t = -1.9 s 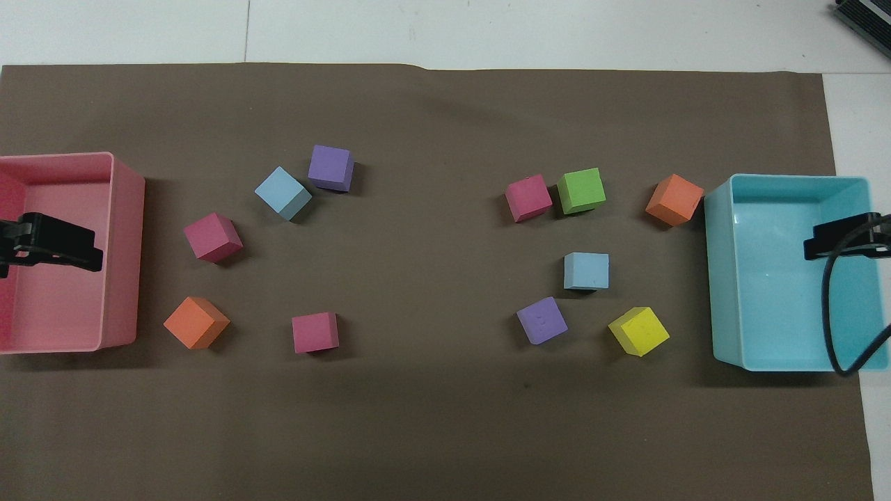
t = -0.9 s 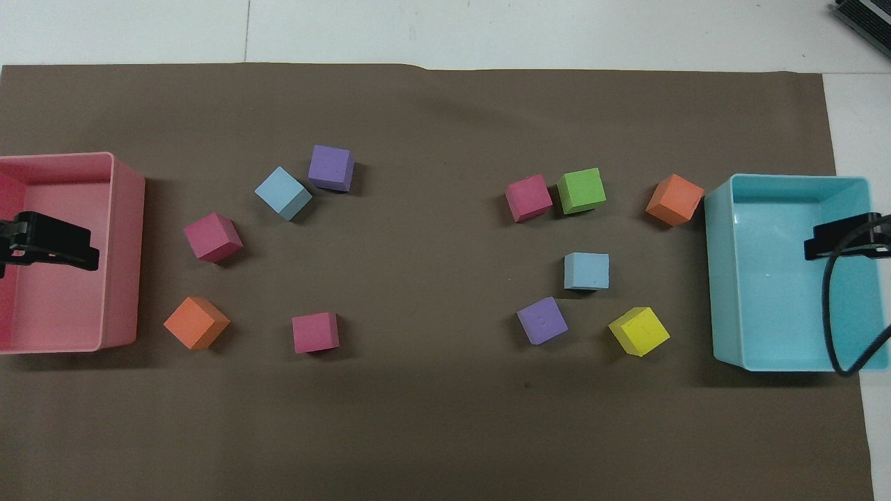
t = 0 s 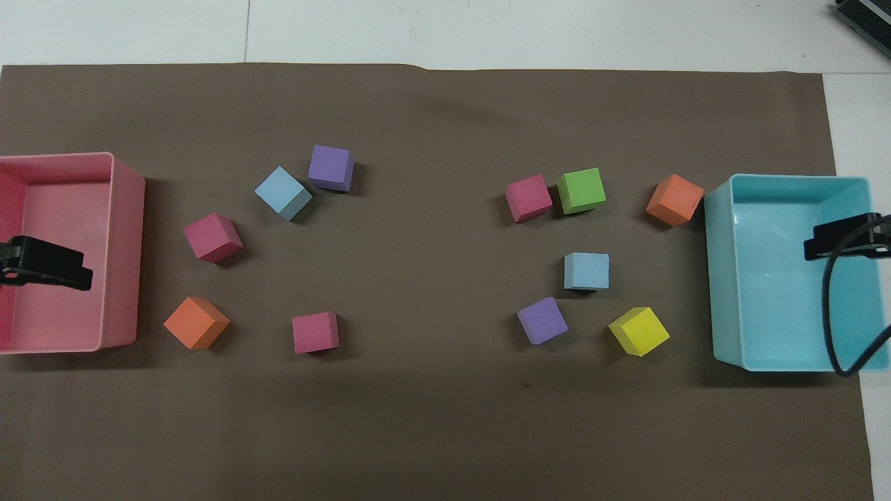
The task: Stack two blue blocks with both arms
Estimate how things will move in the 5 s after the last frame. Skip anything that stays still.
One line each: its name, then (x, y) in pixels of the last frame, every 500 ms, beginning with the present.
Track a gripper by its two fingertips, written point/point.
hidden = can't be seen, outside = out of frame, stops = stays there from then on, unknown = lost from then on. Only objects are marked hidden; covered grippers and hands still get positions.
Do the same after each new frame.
light blue block: (586, 271) (586, 271) (586, 271) (586, 271) (586, 271) (586, 271) (586, 271) (586, 271) (586, 271) (585, 269) (593, 247)
robot's right gripper: outside/(811, 250) outside/(814, 246) (814, 239)/(737, 239) (731, 232)/(664, 238) (667, 242)/(610, 246) (630, 252)/(579, 257) (615, 262)/(567, 266) (611, 268)/(564, 272) (611, 273)/(566, 277) (600, 269)/(570, 271) (608, 248)/(576, 251)

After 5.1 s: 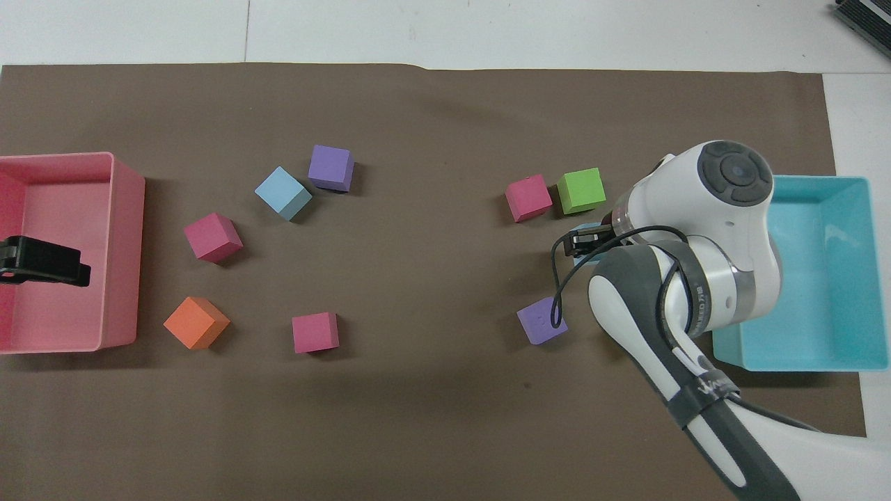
light blue block: (594, 244) (553, 238) hidden hidden hidden hidden hidden (416, 263) stops
robot's left gripper: (77, 275)/outside (77, 275)/outside (77, 275)/outside (77, 275)/outside (77, 275)/outside (77, 275)/outside (93, 276)/(7, 280) (94, 276)/(8, 279) (113, 226)/(32, 224) (185, 199)/(117, 189) (270, 196)/(216, 181)
robot's right gripper: (608, 245)/(575, 248) (546, 245)/(511, 247) (474, 254)/(440, 254) (440, 256)/(409, 256) (434, 262)/(403, 262) (433, 266)/(403, 267) (440, 261)/(392, 264) (446, 243)/(392, 244) (453, 245)/(400, 246) (468, 234)/(433, 234) (456, 252)/(455, 252)

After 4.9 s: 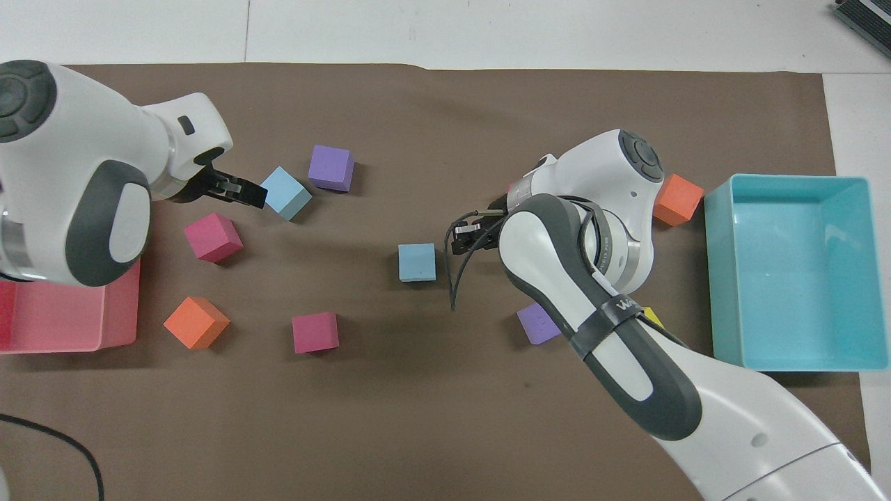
light blue block: (283, 193) (283, 193) (283, 193) (287, 198) (288, 199) (277, 192) (344, 213) (388, 237) (406, 252) hidden hidden
robot's left gripper: (259, 197)/(204, 182) (290, 199)/(242, 182) (307, 205)/(264, 185) (306, 206)/(266, 186) (294, 197)/(268, 184) (295, 199)/(263, 191) (360, 212)/(327, 209) (404, 233)/(371, 233) (423, 249)/(391, 249) (426, 256)/(394, 256) (427, 255)/(395, 258)

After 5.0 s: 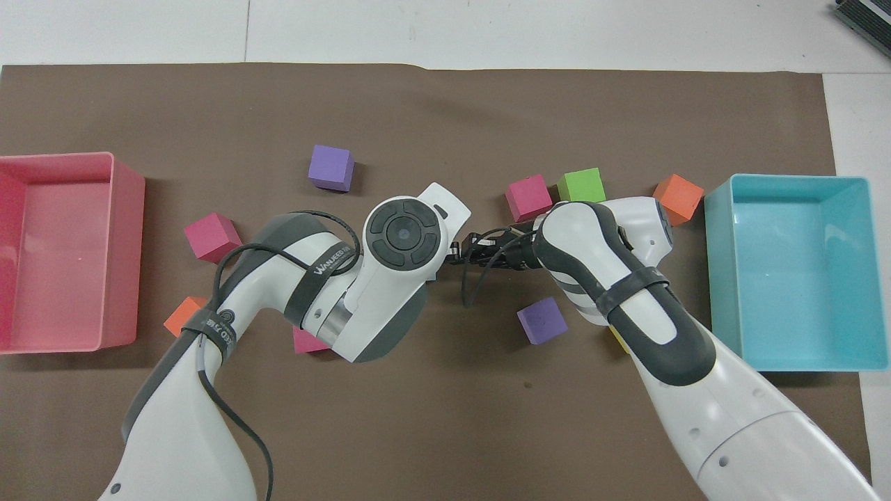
robot's left gripper: (427, 255)/(395, 258) (431, 257)/(398, 260) (430, 257)/(398, 261) (434, 256)/(392, 261) (429, 243)/(376, 251) (351, 239)/(291, 242) (254, 265)/(191, 259) (137, 257)/(64, 246) (73, 228)/outside (71, 231)/outside (70, 234)/outside
robot's right gripper: (451, 259)/(451, 259) (451, 259)/(451, 259) (451, 259)/(451, 259) (451, 259)/(451, 259) (450, 260)/(450, 259) (450, 257)/(450, 257) (469, 244)/(468, 244) (522, 228)/(504, 232) (593, 209)/(546, 222) (663, 197)/(608, 205) (748, 195)/(685, 199)

